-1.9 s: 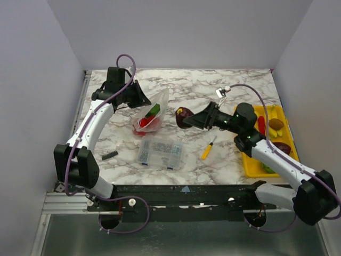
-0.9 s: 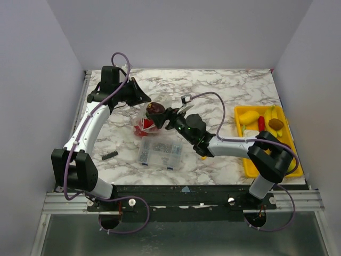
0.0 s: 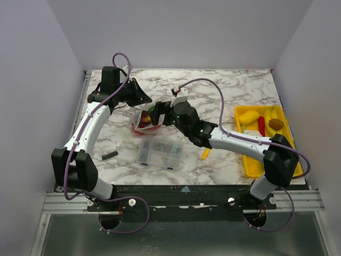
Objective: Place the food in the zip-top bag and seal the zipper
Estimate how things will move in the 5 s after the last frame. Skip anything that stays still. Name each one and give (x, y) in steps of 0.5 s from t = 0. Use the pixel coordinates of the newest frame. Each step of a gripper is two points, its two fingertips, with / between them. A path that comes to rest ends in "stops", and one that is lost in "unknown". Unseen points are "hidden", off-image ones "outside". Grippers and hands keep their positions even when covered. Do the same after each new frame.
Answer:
red chili pepper: (262, 126) (262, 126) (262, 126) (262, 126) (262, 126) (261, 126) (261, 127) (246, 122) (209, 112) (172, 101) (156, 98)
robot's right gripper: (149, 113)/(166, 110) (195, 121)/(213, 122) (235, 129)/(251, 141) (261, 122)/(272, 137) (262, 119)/(272, 132) (258, 121)/(266, 127) (259, 124)/(264, 127) (265, 114)/(270, 116) (228, 98)/(233, 99) (165, 96)/(167, 92) (149, 106)/(150, 100)

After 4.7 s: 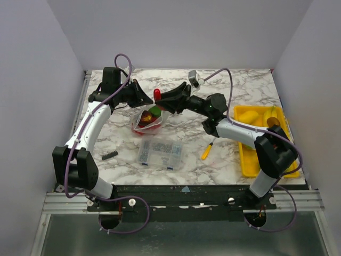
red chili pepper: (157, 97) (155, 99) (152, 101) (152, 101) (154, 113) (156, 124) stops
robot's right gripper: (155, 101)/(156, 97) (147, 108)/(148, 103) (146, 107)/(146, 102) (151, 106)/(151, 102) (160, 105)/(163, 90) (173, 91)/(185, 82) (204, 117)/(222, 117) (246, 115)/(262, 126) (264, 118)/(276, 132) (270, 115)/(283, 127) (271, 117)/(282, 126)

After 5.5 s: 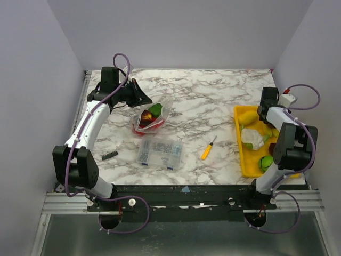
brown kiwi: hidden (232, 109) (190, 105) (163, 107) (153, 113) (154, 114) (159, 113) stops
robot's right gripper: (269, 117)/(278, 124) (252, 105)/(260, 113) (184, 104)/(192, 102) (152, 110)/(161, 105) (148, 116)/(160, 110) (149, 112)/(164, 106) (186, 112)/(203, 110) (238, 114)/(252, 122) (237, 109)/(250, 117) (256, 116)/(268, 126) (277, 134)/(285, 152)

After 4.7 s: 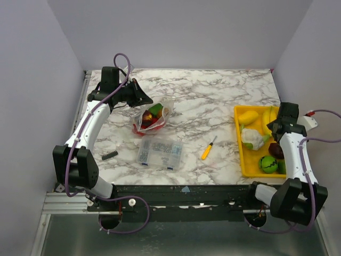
clear zip-top bag: (152, 116) (152, 116) (152, 116) (152, 116) (152, 116) (152, 116) (152, 116) (154, 117) (167, 124) (163, 120) (159, 117)
dark red and yellow apple: (148, 119) (148, 119) (148, 119) (148, 119) (148, 119) (148, 119) (148, 119) (150, 120) (158, 127) (155, 124) (152, 123)
red chili pepper: (156, 124) (156, 124) (156, 124) (156, 124) (156, 124) (156, 124) (156, 124) (156, 124) (169, 129) (166, 127) (164, 125)
brown kiwi: (159, 113) (159, 113) (159, 113) (159, 113) (159, 113) (159, 113) (159, 113) (162, 114) (176, 119) (170, 116) (166, 114)
small green striped watermelon: (268, 164) (268, 164) (267, 163) (266, 162) (265, 160) (270, 155) (271, 138) (254, 117) (206, 117) (192, 117) (177, 115)
robot's left gripper: (152, 101)/(152, 101) (153, 101)/(153, 101) (153, 101)/(153, 101) (153, 101)/(153, 101) (153, 101)/(153, 101) (153, 101)/(153, 101) (153, 101)/(153, 101) (157, 103)/(157, 103) (177, 114)/(177, 114) (161, 108)/(161, 108) (160, 100)/(161, 100)
robot's right gripper: (275, 130)/(286, 147) (274, 138)/(282, 157) (268, 151)/(277, 168) (262, 159)/(271, 173) (262, 158)/(269, 170) (268, 153)/(275, 166) (275, 137)/(281, 153) (249, 109)/(256, 123) (199, 109)/(210, 117) (175, 114)/(187, 118) (171, 110)/(184, 113)

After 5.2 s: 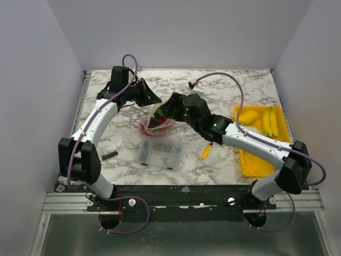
clear zip-top bag: (158, 118) (158, 119) (158, 120) (158, 120) (158, 121) (159, 117) (160, 112) (166, 112) (166, 112) (163, 112) (162, 112)
dark red and yellow apple: (153, 123) (153, 124) hidden hidden hidden hidden hidden (166, 125) (165, 124) (161, 121) (161, 119)
red chili pepper: (164, 125) (164, 126) (164, 129) (165, 130) (165, 130) (161, 129) (168, 118) (171, 116) (171, 115) (168, 116) (167, 117)
small green striped watermelon: (167, 110) (163, 108) (159, 118) (156, 121) (157, 121) (155, 117) (158, 111) (164, 109) (164, 106) (161, 106) (161, 105)
green pepper: (160, 113) hidden hidden hidden (166, 113) (165, 112) (161, 103) hidden hidden hidden hidden
robot's left gripper: (161, 100)/(161, 100) (162, 101)/(162, 100) (163, 102)/(163, 102) (162, 103)/(162, 102) (162, 103)/(162, 103) (162, 103)/(162, 103) (156, 98)/(156, 98) (163, 100)/(163, 99) (161, 93)/(162, 93) (154, 101)/(154, 100) (154, 102)/(155, 102)
robot's right gripper: (163, 107)/(177, 109) (156, 107)/(170, 109) (151, 112)/(168, 113) (156, 115)/(172, 117) (167, 121)/(177, 123) (162, 123)/(167, 124) (173, 105)/(173, 105) (177, 92)/(177, 92) (173, 93)/(173, 93) (178, 106)/(180, 106) (188, 98)/(201, 99)

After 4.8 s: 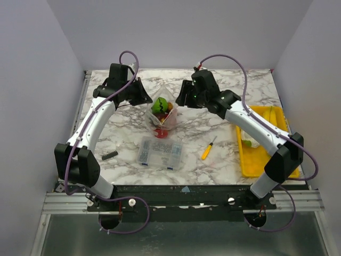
dark maroon fruit: hidden hidden (278, 150) (278, 150) (278, 150) (277, 149) (276, 145) (261, 125) (201, 108) (168, 108) (167, 113)
robot's left gripper: (151, 101)/(152, 100) (157, 104)/(157, 104) stops
robot's right gripper: (177, 101)/(187, 102) (208, 112)/(226, 119) (252, 122)/(263, 138) (279, 136)/(287, 153) (278, 142)/(287, 158) (276, 141)/(285, 157) (275, 140)/(284, 154) (272, 125)/(281, 139) (183, 103)/(199, 106) (163, 99)/(180, 99) (158, 104)/(178, 103)

